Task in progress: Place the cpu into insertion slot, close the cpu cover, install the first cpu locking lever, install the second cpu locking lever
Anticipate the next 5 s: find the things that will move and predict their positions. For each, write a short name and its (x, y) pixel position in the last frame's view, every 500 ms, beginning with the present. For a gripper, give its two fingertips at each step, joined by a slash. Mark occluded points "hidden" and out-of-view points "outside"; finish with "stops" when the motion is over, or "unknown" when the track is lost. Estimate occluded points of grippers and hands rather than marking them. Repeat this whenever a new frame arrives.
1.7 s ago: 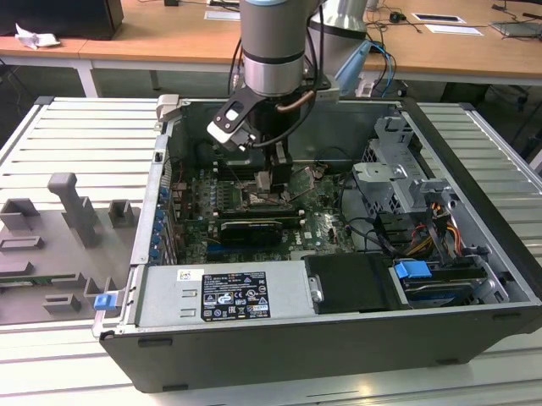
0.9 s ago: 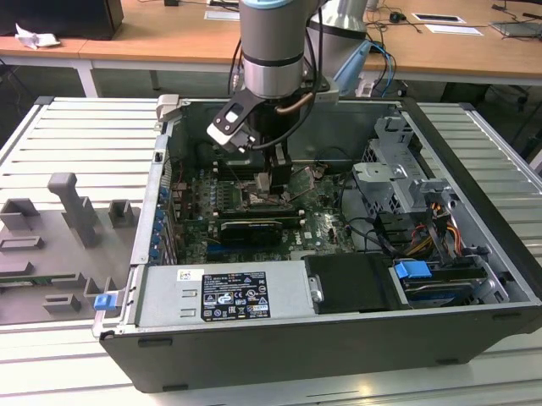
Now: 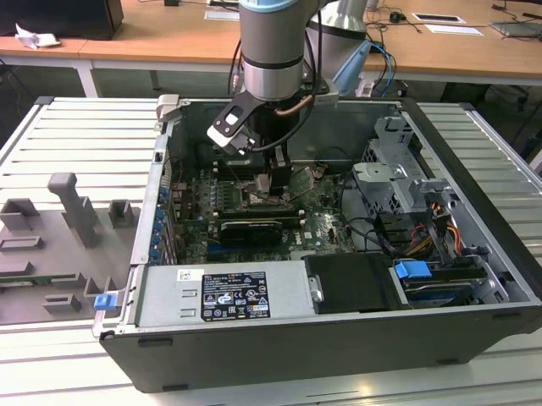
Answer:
square silver CPU chip: (268, 184) (268, 183) (267, 182) (267, 184) (266, 185) (265, 187) (264, 189) (264, 190) stops
gripper: (275, 197)/(271, 179) (275, 198)/(271, 179) (275, 195)/(270, 177) (274, 196)/(270, 178) (274, 197)/(270, 179) (271, 199)/(268, 181) (266, 202)/(264, 184) (266, 204)/(264, 186) stops

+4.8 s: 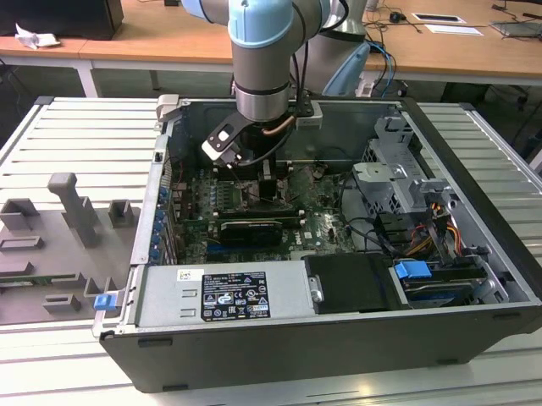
gripper: (266, 206)/(264, 188) (266, 207)/(264, 187) (266, 206)/(264, 189) (266, 207)/(264, 190) (266, 208)/(264, 188) (266, 207)/(264, 187) (266, 205)/(264, 185) (266, 201)/(265, 189) (266, 196)/(265, 193) stops

